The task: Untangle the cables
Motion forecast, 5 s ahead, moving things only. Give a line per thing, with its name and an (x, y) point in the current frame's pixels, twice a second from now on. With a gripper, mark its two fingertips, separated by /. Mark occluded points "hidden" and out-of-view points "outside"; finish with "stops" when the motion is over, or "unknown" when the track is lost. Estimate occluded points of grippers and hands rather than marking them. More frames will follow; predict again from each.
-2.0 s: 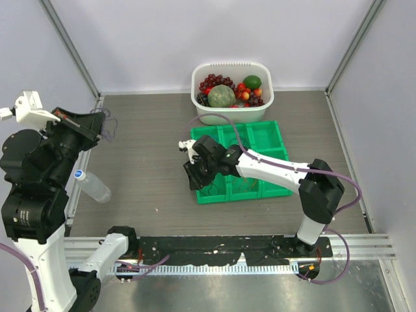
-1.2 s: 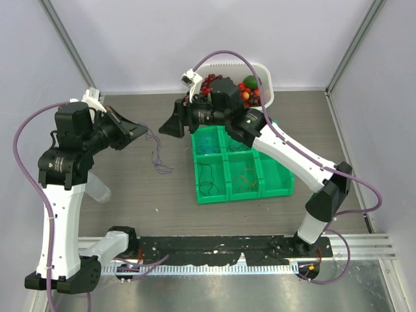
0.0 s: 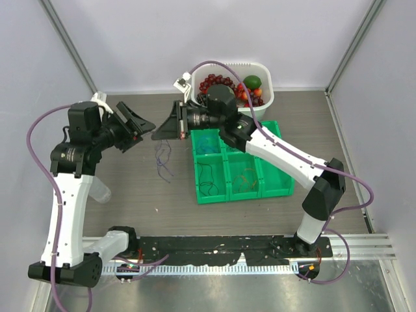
thin purple cable: (163, 158) (162, 150) (160, 142) (159, 144) (158, 141) (162, 135) (160, 135) (158, 135) (153, 132) (153, 128) (159, 128)
robot's left gripper: (142, 137)/(154, 125) (142, 154)/(153, 141) (162, 145)/(169, 131) (169, 141)/(172, 130) (164, 156)/(168, 143) (158, 146)/(158, 132) (167, 140)/(165, 130) (169, 141)/(172, 129) (156, 161)/(163, 146) (154, 165)/(162, 149) (155, 148)/(166, 135)
robot's right gripper: (153, 137)/(153, 137) (150, 124)/(150, 124) (147, 119)/(147, 119) (144, 117)/(144, 117) (147, 112)/(147, 112) (150, 113)/(150, 113) (148, 114)/(148, 114) (137, 117)/(137, 117) (134, 103)/(134, 103) (138, 89)/(138, 89) (156, 103)/(156, 103)

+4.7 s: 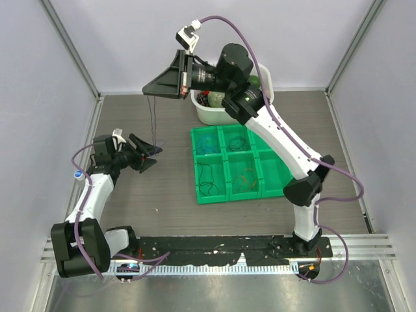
thin purple cable: (154, 127) (163, 129) (172, 131) (177, 135) (177, 137) (177, 133) (176, 130) (175, 125) (173, 117) (171, 109) (170, 109)
robot's left gripper: (156, 160)/(161, 149) (151, 144)/(163, 132) (156, 140)/(161, 136) (161, 116)/(167, 115) (176, 116)/(178, 116) (176, 113)/(176, 113) (176, 108)/(176, 108) (173, 90)/(173, 90) (166, 61)/(166, 61) (161, 53)/(161, 53) (159, 53)/(159, 53)
robot's right gripper: (142, 91)/(142, 91) (161, 106)/(161, 106) (159, 101)/(159, 101) (160, 100)/(160, 100) (159, 99)/(159, 99) (167, 104)/(171, 106) (192, 132)/(201, 130) (197, 156)/(206, 153) (186, 156)/(195, 153) (183, 140)/(192, 138) (176, 141)/(183, 139)

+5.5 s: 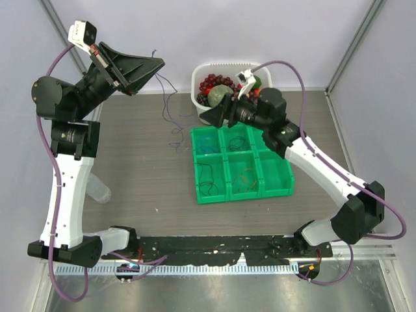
thin purple cable: (172, 109) (173, 118) (174, 120) (174, 121) (207, 97) (229, 99) (230, 131) (232, 134) (232, 137) (235, 141) (238, 143)
robot's left gripper: (161, 59)/(161, 59) (168, 73)/(168, 73) (168, 75)/(168, 75) (169, 77)/(169, 77) (160, 102)/(164, 92) (153, 123)/(160, 110) (156, 127)/(163, 114) (160, 127)/(167, 114) (161, 126)/(168, 113) (163, 123)/(170, 110) (164, 125)/(171, 112)
robot's right gripper: (200, 116)/(210, 111) (183, 116)/(183, 103) (168, 117)/(172, 108) (164, 112)/(164, 112) (193, 88)/(193, 88) (226, 91)/(226, 91) (232, 139)/(233, 139) (232, 135)/(232, 135) (231, 143)/(231, 143) (243, 145)/(243, 145) (242, 154)/(246, 154)

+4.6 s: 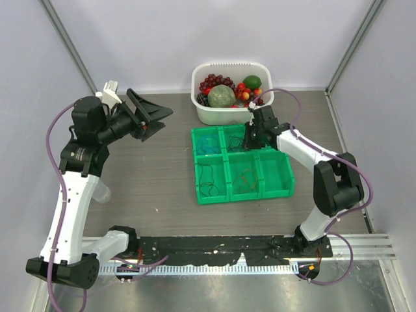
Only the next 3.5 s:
robot's left gripper: (164, 123)/(171, 110) (164, 125)/(170, 112) (164, 127)/(170, 114) (163, 131)/(168, 118) (163, 133)/(168, 120) (164, 134)/(169, 121) (163, 138)/(168, 125) (163, 147)/(168, 135)
robot's right gripper: (243, 147)/(244, 147) (241, 153)/(248, 152) (244, 146)/(255, 145) (245, 133)/(253, 132) (240, 139)/(240, 139) (233, 146)/(233, 146) (232, 147)/(241, 149) (245, 136)/(258, 137)

